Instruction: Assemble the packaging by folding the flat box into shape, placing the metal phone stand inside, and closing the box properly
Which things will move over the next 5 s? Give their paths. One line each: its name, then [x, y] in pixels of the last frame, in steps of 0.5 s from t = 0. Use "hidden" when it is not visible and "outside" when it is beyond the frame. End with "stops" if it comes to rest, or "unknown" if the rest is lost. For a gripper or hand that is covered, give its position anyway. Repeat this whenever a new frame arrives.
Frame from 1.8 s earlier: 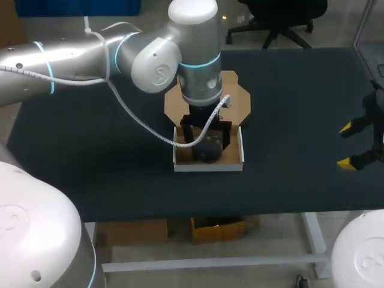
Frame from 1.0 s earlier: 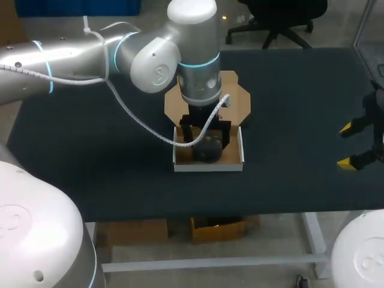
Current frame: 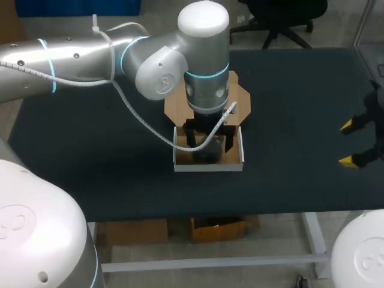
cardboard packaging box: [208, 123] [208, 123] [208, 123] [208, 123] [208, 123] [208, 123] [208, 123] [208, 124] [209, 126] [208, 131] [207, 137]
dark metal phone stand: [208, 149] [208, 149] [208, 149] [208, 149] [208, 149] [208, 149] [208, 149] [208, 150] [208, 152] [208, 158] [208, 164]
robot's left gripper: [209, 145] [207, 148] [209, 150] [208, 153] [207, 154] [207, 158] [208, 161] [209, 162] [211, 163] [211, 171] [212, 181]
robot's right gripper: [346, 144] [345, 141] [344, 138] [345, 135] [341, 129] [338, 124] [337, 123] [338, 122] [339, 129] stops

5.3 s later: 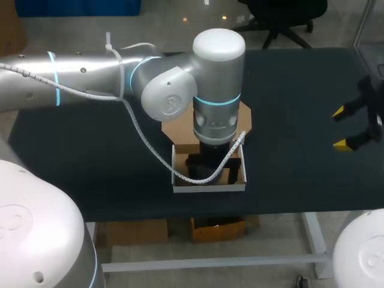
robot's left gripper: [211, 182] [213, 171] [195, 152] [179, 144] [178, 139] [160, 130] [151, 122] [151, 115] [150, 116] [155, 112] [164, 113]
robot's right gripper: [339, 129] [339, 129] [339, 129] [339, 129] [339, 127] [335, 116] [331, 106] [325, 98] [321, 96] [318, 92] [312, 90]

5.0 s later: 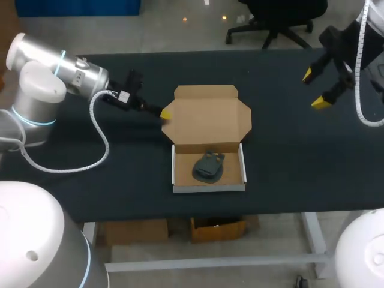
robot's left gripper: [164, 113] [170, 116] [174, 118] [177, 119] [178, 119] [178, 119] [178, 119] stops
robot's right gripper: [312, 90] [309, 89] [308, 87] [308, 87] [309, 88] [308, 88] [307, 88] [295, 77] [272, 63] [259, 54] [251, 53]

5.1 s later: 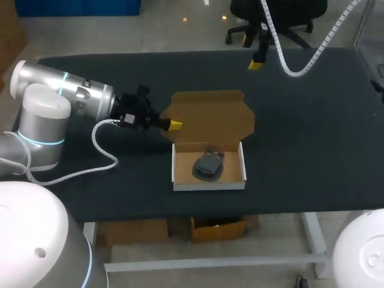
robot's right gripper: [250, 53] [247, 54] [245, 54] [243, 53] [235, 56] [227, 59] [215, 69] [212, 81] [214, 83] [215, 83] [212, 86]

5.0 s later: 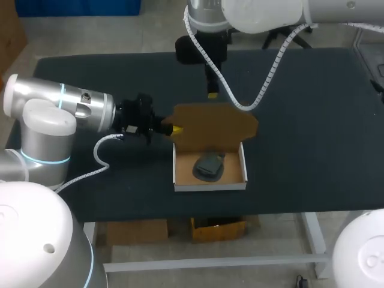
robot's right gripper: [212, 86] [211, 92] [210, 96] [212, 101] [211, 105] [210, 109] [210, 110] [209, 111] [207, 111] [208, 99] [219, 91]

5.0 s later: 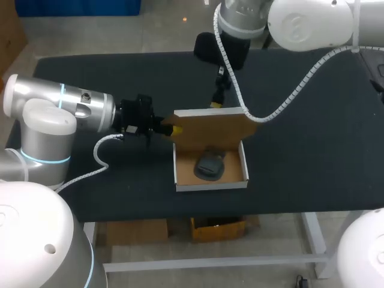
cardboard packaging box: [211, 149] [210, 150] [210, 150] [210, 153] [210, 155] [209, 157] [209, 159] stops
robot's left gripper: [178, 126] [178, 126] [178, 126] [178, 130] [178, 133] [178, 135] [177, 139] [177, 142] [176, 144] [176, 147] [176, 148]
robot's right gripper: [219, 91] [219, 92] [226, 91] [241, 100] [242, 107] [241, 109] [247, 121] [251, 125] [246, 131] [246, 132] [247, 140]

